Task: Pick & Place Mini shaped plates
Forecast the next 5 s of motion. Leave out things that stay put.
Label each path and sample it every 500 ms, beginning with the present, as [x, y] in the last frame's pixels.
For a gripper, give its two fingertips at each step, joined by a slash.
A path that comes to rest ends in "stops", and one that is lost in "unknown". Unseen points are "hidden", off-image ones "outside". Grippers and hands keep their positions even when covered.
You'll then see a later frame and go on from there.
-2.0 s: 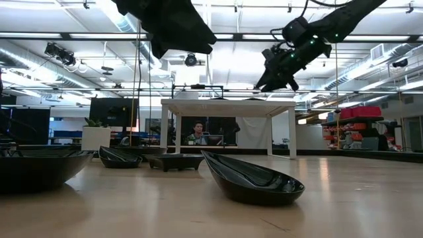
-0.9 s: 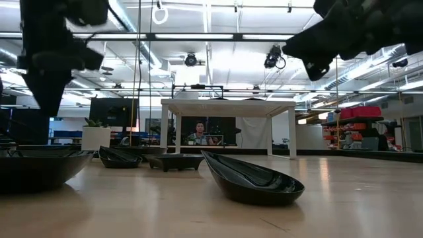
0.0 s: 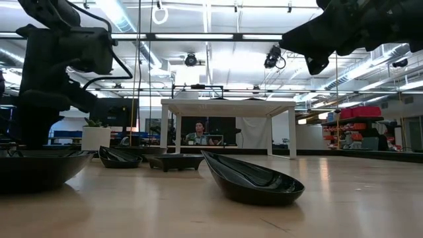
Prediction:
small black teardrop plate: hidden hidden [143, 58] [176, 81] [190, 92] [191, 93] hidden hidden hidden hidden hidden
robot's left gripper: [33, 154]/[34, 156] [34, 148]/[34, 149] [141, 62]/[141, 62] [186, 79]/[186, 79] [184, 96]/[185, 96] [184, 96]/[185, 95] [183, 96]/[186, 95] [184, 86]/[190, 83] [171, 94]/[173, 93] [131, 86]/[132, 87] [101, 46]/[101, 45]
robot's right gripper: [284, 38]/[281, 43] [284, 38]/[281, 43] [280, 42]/[278, 47] [279, 36]/[277, 41] [279, 35]/[277, 41] [279, 36]/[277, 41] [279, 36]/[277, 41] [279, 36]/[277, 41] [280, 41]/[278, 46] [267, 46]/[266, 52] [212, 80]/[215, 85]

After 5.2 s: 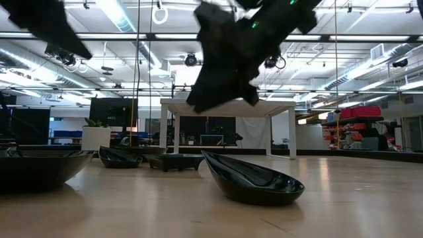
black square footed plate: [174, 162] [179, 161] [184, 161] [183, 162] [183, 163] [186, 162] [182, 102] [216, 79] [221, 90] [220, 95] [219, 99]
robot's left gripper: [92, 59]/[92, 58] [86, 79]/[87, 79] [86, 79]/[87, 78] [86, 79]/[87, 78] [86, 79]/[87, 78] [86, 79]/[87, 78] [87, 79]/[87, 78] [91, 75]/[92, 74] stops
robot's right gripper: [190, 102]/[196, 109] [186, 154]/[198, 164] [189, 156]/[190, 157] [192, 135]/[192, 135] [193, 141]/[199, 146] [199, 160]/[204, 164] [193, 100]/[193, 100] [227, 73]/[227, 73] [227, 88]/[227, 88] [222, 90]/[226, 94] [211, 47]/[215, 54]

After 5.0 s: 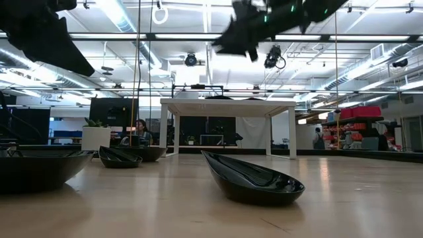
black shallow oval plate: [28, 172] [28, 172] [28, 172] [28, 172] [28, 172] [43, 172] [109, 102] [185, 84] [248, 87] [252, 100] [252, 100]
robot's left gripper: [93, 73]/[94, 72] [93, 73]/[94, 71] [89, 73]/[90, 70] [79, 59]/[78, 54] [78, 56]/[77, 50] [78, 55]/[78, 50] [77, 55]/[76, 50] [72, 46]/[70, 39] [75, 43]/[74, 36] stops
robot's right gripper: [211, 47]/[215, 54] [219, 25]/[218, 33] [136, 94]/[151, 112] [79, 137]/[102, 151] [85, 146]/[101, 156] [89, 150]/[94, 153] [117, 101]/[117, 101] [237, 29]/[237, 29] [260, 86]/[260, 86] [261, 91]/[269, 94] [234, 35]/[244, 44]

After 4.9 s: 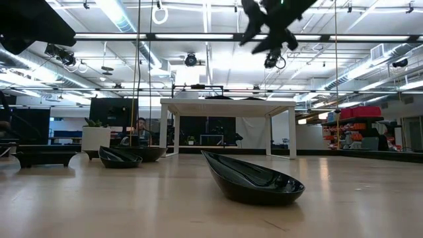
black shallow oval plate: hidden hidden hidden hidden hidden hidden hidden [60, 62] [137, 93] [147, 90] [167, 85]
robot's left gripper: [75, 42]/[74, 36] [46, 55]/[41, 48] outside outside outside outside outside [68, 71]/[68, 70] [126, 102]/[126, 102] [134, 94]/[134, 93] [151, 79]/[151, 75]
robot's right gripper: [240, 46]/[252, 54] outside/[236, 13] [201, 11]/[211, 34] [202, 9]/[211, 32] [201, 8]/[211, 31] [201, 8]/[211, 31] [203, 5]/[212, 29] outside/[246, 3] [180, 40]/[195, 65] [172, 67]/[182, 80] [184, 83]/[185, 84]

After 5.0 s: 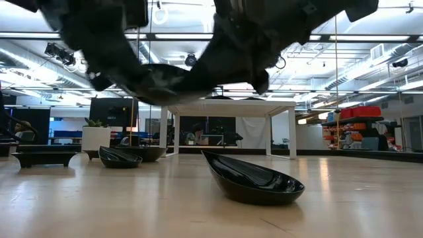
black shallow oval plate: [167, 85] [243, 50] [252, 65] [249, 85] hidden hidden hidden hidden hidden hidden hidden
glossy black teardrop plate: [253, 180] [253, 180] [253, 180] [253, 180] [253, 180] [253, 180] [253, 180] [245, 168] [225, 139] [206, 109] [193, 93]
robot's left gripper: [151, 79]/[151, 75] [163, 18]/outside [139, 35]/[135, 17] [131, 40]/[126, 22] [132, 39]/[126, 20] [129, 37]/[123, 18] [127, 37]/[119, 17] [128, 39]/[120, 19] [130, 38]/[124, 19] [151, 53]/[153, 50] [148, 69]/[153, 70]
robot's right gripper: [184, 83]/[185, 84] [259, 55]/[260, 56] [262, 65]/[262, 65] [258, 85]/[259, 86] [250, 81]/[259, 87] [226, 35]/[233, 44] [260, 120]/[264, 131] [241, 181]/[246, 181] [203, 69]/[204, 70] [191, 69]/[191, 69] [195, 91]/[198, 93]

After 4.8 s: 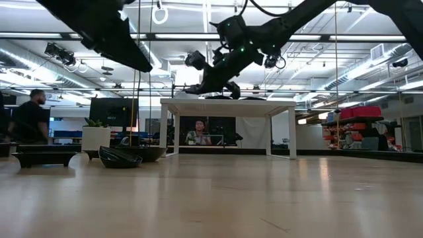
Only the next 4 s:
glossy black teardrop plate: [194, 91] [193, 97] [193, 100] stops
robot's left gripper: [148, 69]/[151, 69] [146, 72]/[150, 73] [75, 82]/[79, 80] outside outside outside outside outside [15, 58]/[15, 58]
robot's right gripper: [195, 91]/[196, 91] [190, 82]/[198, 87] [174, 54]/[181, 59] [170, 55]/[176, 58] [179, 68]/[184, 71] [194, 73]/[199, 75] [206, 51]/[211, 53] [223, 50]/[227, 50] [268, 101]/[270, 99]

